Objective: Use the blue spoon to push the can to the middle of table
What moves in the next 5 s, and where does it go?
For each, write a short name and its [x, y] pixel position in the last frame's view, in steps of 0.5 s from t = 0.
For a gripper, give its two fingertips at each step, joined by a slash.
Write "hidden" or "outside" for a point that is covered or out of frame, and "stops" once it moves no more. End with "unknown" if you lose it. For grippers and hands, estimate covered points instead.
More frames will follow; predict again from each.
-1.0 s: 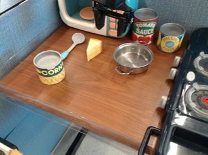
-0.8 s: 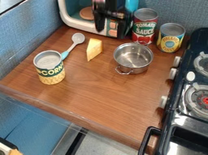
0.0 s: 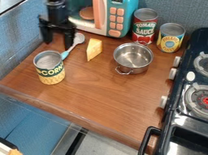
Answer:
blue-handled spoon: [72, 47] [72, 47] [70, 48] [70, 48] [69, 48] [69, 48] [69, 48] [70, 48] [69, 42] [65, 30] [43, 33]
black robot gripper: [47, 43]/[68, 49] [40, 53]/[60, 56] [39, 60]/[60, 61] [38, 49]/[59, 51] [45, 53]/[65, 55] [52, 56]/[70, 58] [59, 60]/[68, 61] [61, 60]/[69, 62] [59, 55]/[67, 56] [53, 43]/[62, 45] [28, 46]/[37, 48]

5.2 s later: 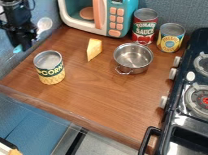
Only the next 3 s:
blue-handled spoon: [33, 35] [29, 52] [55, 68] [77, 72] [84, 75] [72, 77] [79, 81]
corn can: [49, 68] [49, 68] [72, 77] [93, 86] [106, 92] stops
black robot gripper: [17, 48]/[26, 51] [13, 64]/[22, 67] [38, 79]/[46, 82] [59, 85]/[67, 88] [66, 88]/[74, 91] [56, 90]/[64, 93] [64, 94]/[72, 97]

